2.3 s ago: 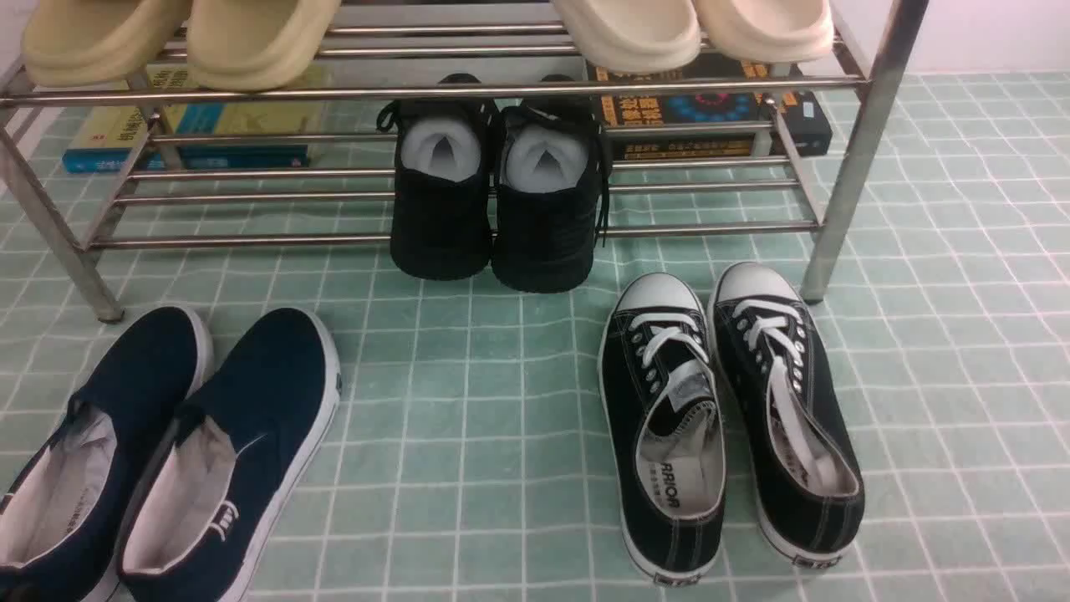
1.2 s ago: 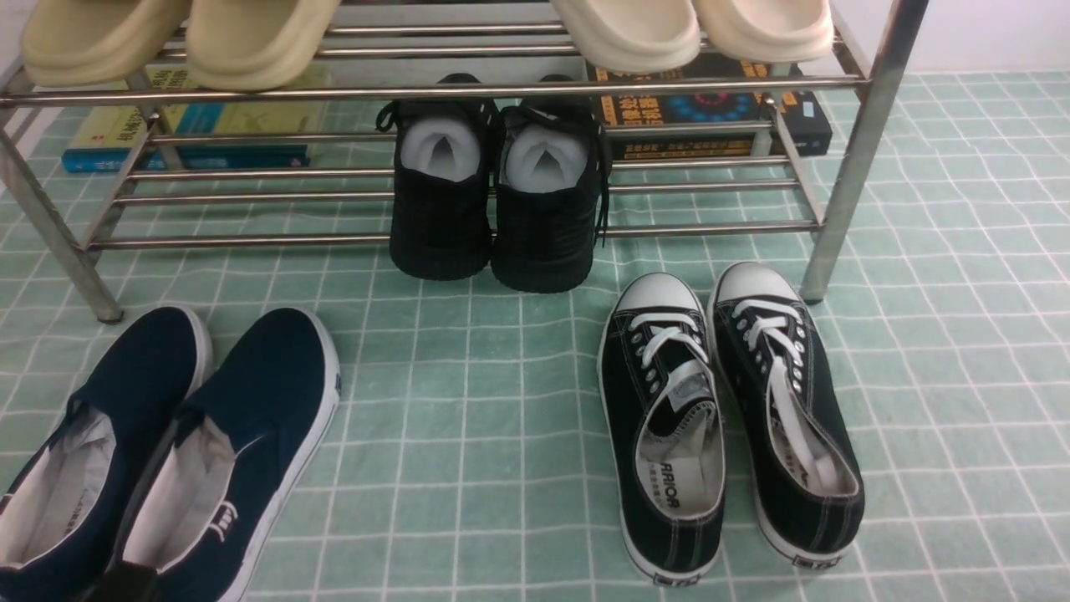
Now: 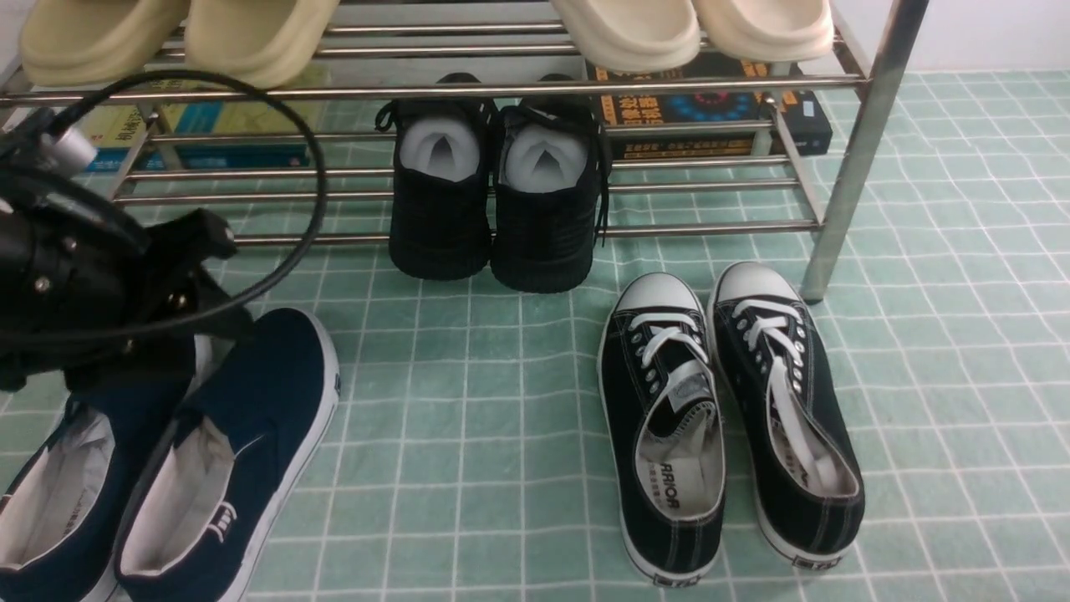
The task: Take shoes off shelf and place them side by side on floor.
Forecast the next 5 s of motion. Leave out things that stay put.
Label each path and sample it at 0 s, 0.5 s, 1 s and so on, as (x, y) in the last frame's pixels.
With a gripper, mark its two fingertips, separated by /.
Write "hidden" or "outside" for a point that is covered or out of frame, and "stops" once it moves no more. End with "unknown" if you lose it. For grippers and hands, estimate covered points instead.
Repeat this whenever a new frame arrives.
black knit sneaker: (443, 182) (443, 182) (443, 182) (443, 184) (440, 188) (426, 201) (346, 273) (327, 371) (373, 465) (376, 477) (373, 477)
robot's left gripper: (187, 362)/(240, 330) (361, 217)/(416, 187) (373, 191)/(417, 155) (375, 202)/(415, 167) (405, 187)/(407, 184) (397, 175)/(400, 173) (263, 201)/(267, 200) (288, 347)/(292, 344) (317, 447)/(322, 444) (312, 474)/(328, 464) (207, 398)/(268, 377)

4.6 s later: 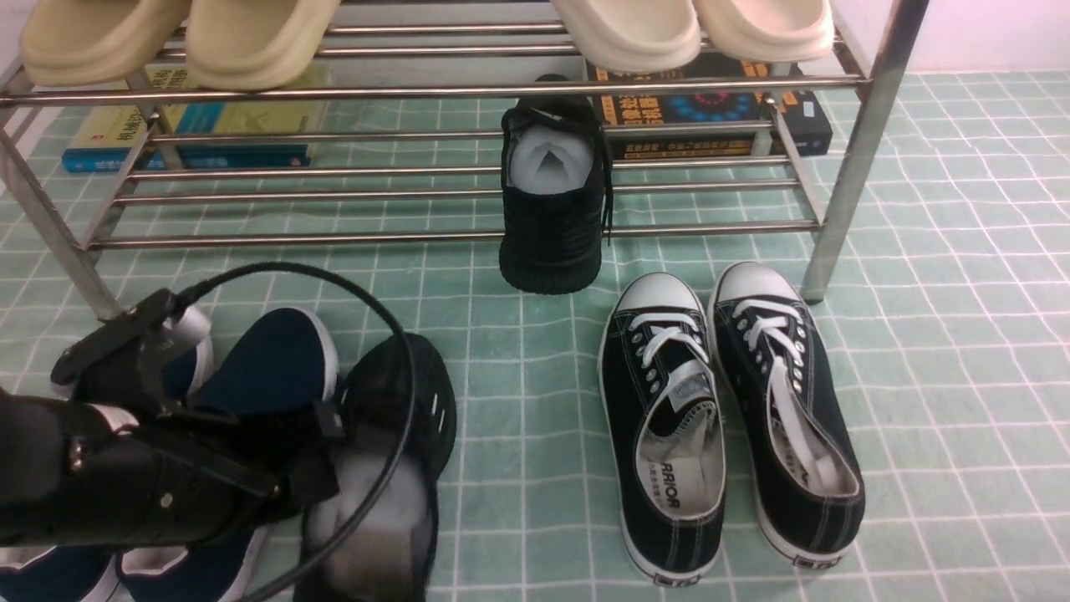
cream slipper: (629, 32) (629, 32) (629, 32) (629, 32) (629, 32) (629, 32) (629, 32) (629, 32) (629, 32) (629, 29) (598, 30)
robot's left gripper: (303, 489)/(330, 474) (190, 337)/(234, 322) (263, 341)/(263, 341) (274, 340)/(285, 337) (264, 341)/(285, 336) (227, 360)/(252, 355) (209, 369)/(240, 364) (213, 372)/(253, 365) (216, 365)/(256, 357) (207, 361)/(248, 354) (196, 357)/(237, 351)
robot's right gripper: outside outside outside outside outside outside (1030, 461)/(1032, 461) (740, 396)/(754, 392) (587, 173)/(645, 179) (559, 199)/(599, 204) (581, 209)/(583, 209)

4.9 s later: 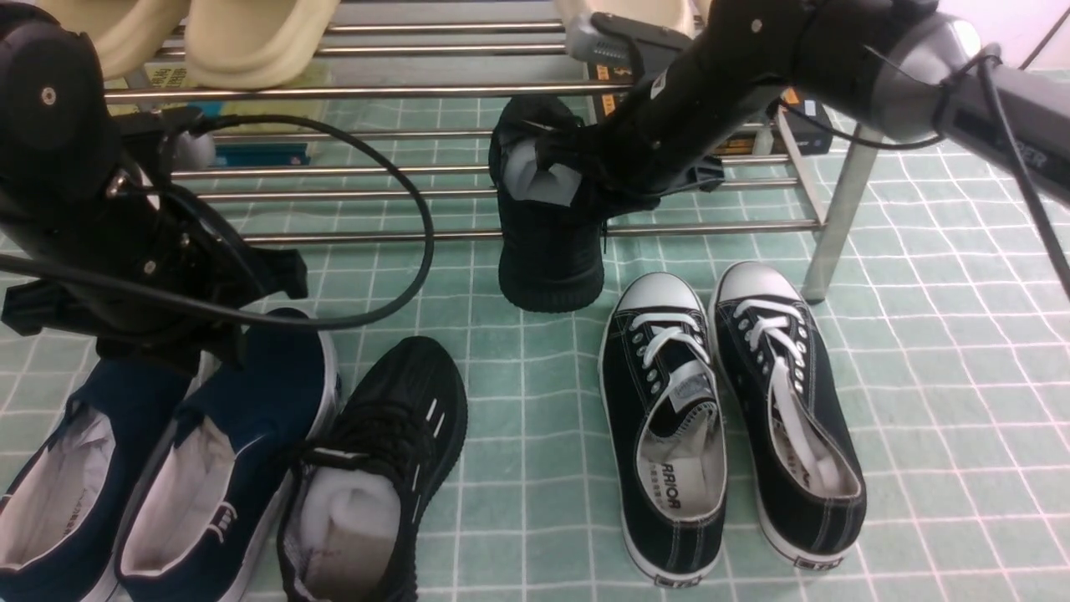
black knit sneaker: (548, 204) (578, 221) (613, 293) (624, 375) (542, 377) (520, 452) (511, 465) stops
cream slipper: (625, 20) (489, 71) (424, 101) (408, 112) stops
robot's left gripper: (197, 358)/(239, 352) (195, 357)/(236, 351) (191, 357)/(232, 351) (185, 305)/(206, 304) (162, 277)/(165, 277) (155, 287)/(159, 287) (148, 295)/(151, 295) (141, 306)/(147, 306) (136, 312)/(145, 311) (134, 320)/(146, 320) (123, 320)/(137, 320)
robot's right gripper: (578, 215)/(580, 215) (602, 193)/(605, 193) (689, 127)/(693, 127) (663, 339)/(669, 340) (584, 343)/(589, 344) (537, 461)/(543, 463) (544, 506)/(605, 509) (688, 264)/(729, 248) outside (945, 428)/(946, 428) (945, 432)/(946, 431)

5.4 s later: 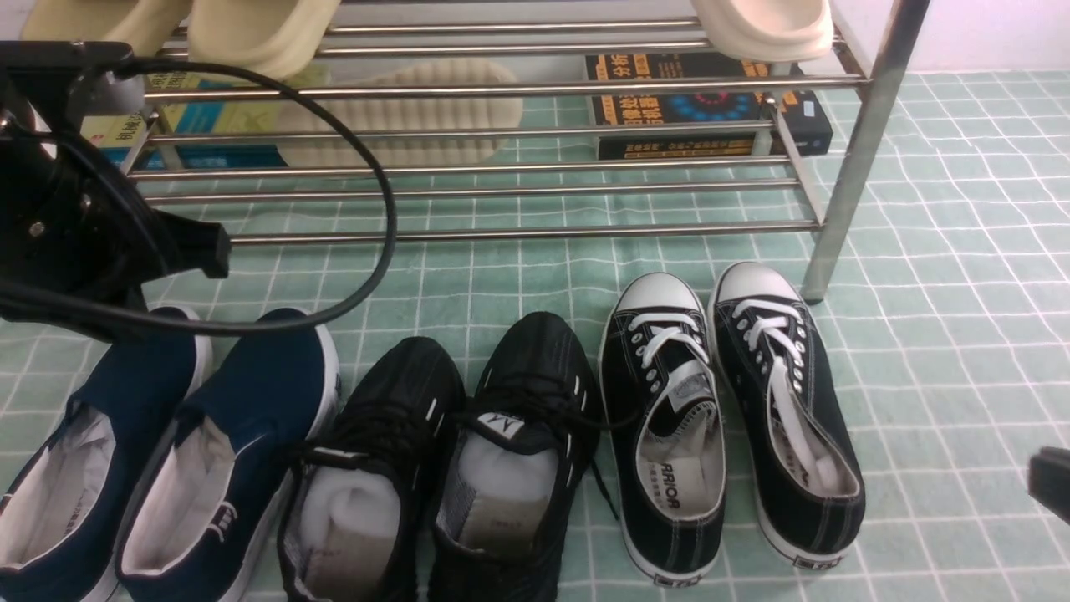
robot's left gripper: (117, 320)/(132, 320) (86, 309)/(102, 309) outside outside outside (25, 527)/(29, 527) outside stops
robot's right gripper: (1020, 468)/(1022, 466) outside outside outside stops

